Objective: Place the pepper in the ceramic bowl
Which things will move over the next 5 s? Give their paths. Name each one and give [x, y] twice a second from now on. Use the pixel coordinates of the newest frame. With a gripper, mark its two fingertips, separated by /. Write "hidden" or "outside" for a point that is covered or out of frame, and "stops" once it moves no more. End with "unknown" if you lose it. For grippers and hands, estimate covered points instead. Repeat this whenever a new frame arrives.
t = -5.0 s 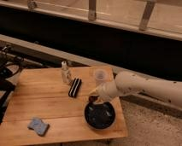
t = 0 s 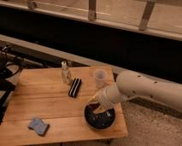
robot's right gripper: [91, 107]/[92, 108] [91, 108]/[92, 109] [91, 108]/[92, 109] [91, 109]/[92, 110] [90, 109]/[91, 111] [90, 110]/[91, 111] [87, 108]/[93, 114] [87, 108]/[93, 114] [92, 110]/[93, 111] [95, 108]/[97, 113] [94, 107]/[97, 114]

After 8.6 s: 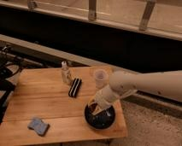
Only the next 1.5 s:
robot's right gripper: [89, 106]/[94, 114] [91, 107]/[94, 112] [90, 101]/[99, 118] [90, 101]/[99, 117]

